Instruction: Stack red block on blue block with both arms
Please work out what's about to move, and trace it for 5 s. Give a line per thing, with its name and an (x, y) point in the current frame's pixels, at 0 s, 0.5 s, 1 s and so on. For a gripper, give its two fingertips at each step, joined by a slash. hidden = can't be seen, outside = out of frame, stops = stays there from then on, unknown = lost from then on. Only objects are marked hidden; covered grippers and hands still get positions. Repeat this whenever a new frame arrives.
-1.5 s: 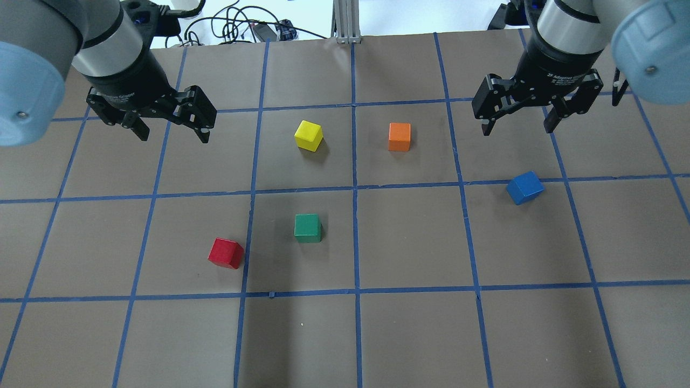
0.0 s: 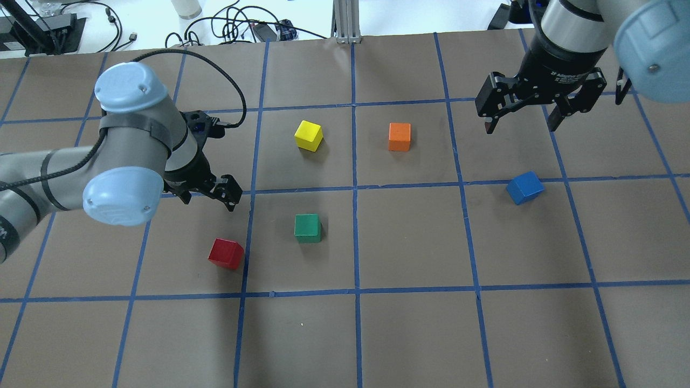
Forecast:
red block: (226, 253) (226, 253) (226, 253) (225, 227) (277, 175) (338, 177) (354, 180) stops
robot's left gripper: (189, 200)/(230, 206) (204, 237)/(241, 245) (208, 250)/(244, 258) (216, 224)/(239, 229) (262, 171)/(286, 172) (326, 174)/(349, 174) (343, 178)/(365, 178) (334, 174)/(370, 174) (308, 140)/(350, 140) (229, 117)/(277, 122) (177, 111)/(230, 114)
robot's right gripper: (490, 129)/(547, 127) (491, 129)/(548, 127) (491, 128)/(548, 126) (491, 128)/(548, 126) (492, 128)/(549, 126) (492, 129)/(549, 127) (492, 128)/(549, 127) (490, 128)/(547, 127) (487, 132)/(543, 130) (461, 125)/(513, 125) (400, 129)/(444, 124)

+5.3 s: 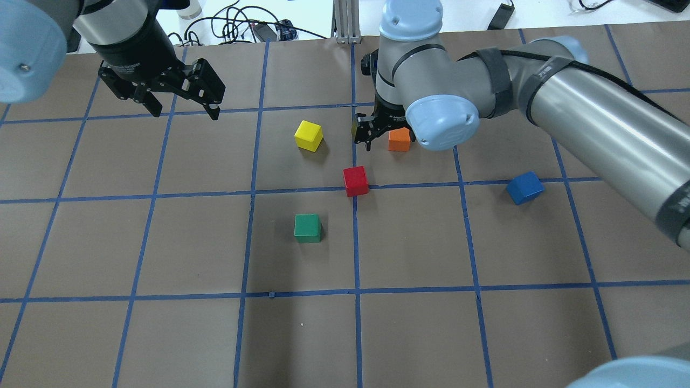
red block: (356, 180) (356, 180) (356, 180) (356, 180) (358, 180) (363, 170) (409, 149) (475, 146) (530, 163) (539, 173) (535, 177)
robot's left gripper: (162, 112)/(215, 115) (158, 113)/(213, 115) (158, 111)/(213, 113) (158, 111)/(213, 112) (159, 111)/(213, 113) (158, 111)/(213, 113) (157, 111)/(212, 112) (143, 112)/(200, 115) stops
robot's right gripper: (371, 146)/(412, 138) (348, 162)/(387, 153) (341, 173)/(378, 165) (341, 181)/(377, 174) (346, 183)/(373, 179) (351, 172)/(373, 169) (396, 148)/(421, 147) (467, 147)/(493, 146) (524, 168)/(548, 163) (533, 174)/(556, 168) (524, 180)/(546, 174)

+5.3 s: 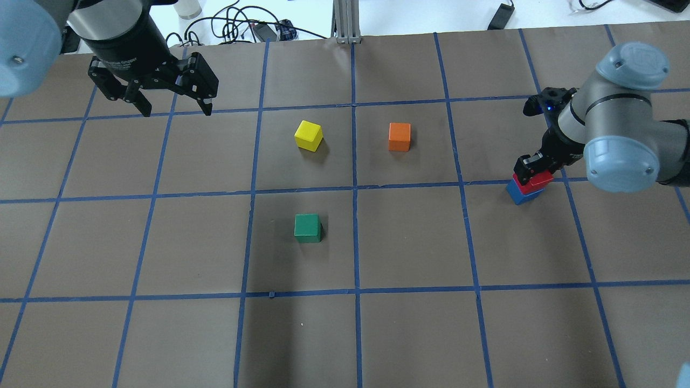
robot's right gripper: (523, 180)/(544, 174) (523, 180)/(544, 174) (522, 181)/(544, 175) (519, 182)/(553, 172) (529, 166)/(568, 156) (553, 126)/(600, 118) (514, 113)/(567, 111) (485, 117)/(540, 116) (477, 130)/(532, 129) (480, 126)/(536, 127) (481, 123)/(537, 125)

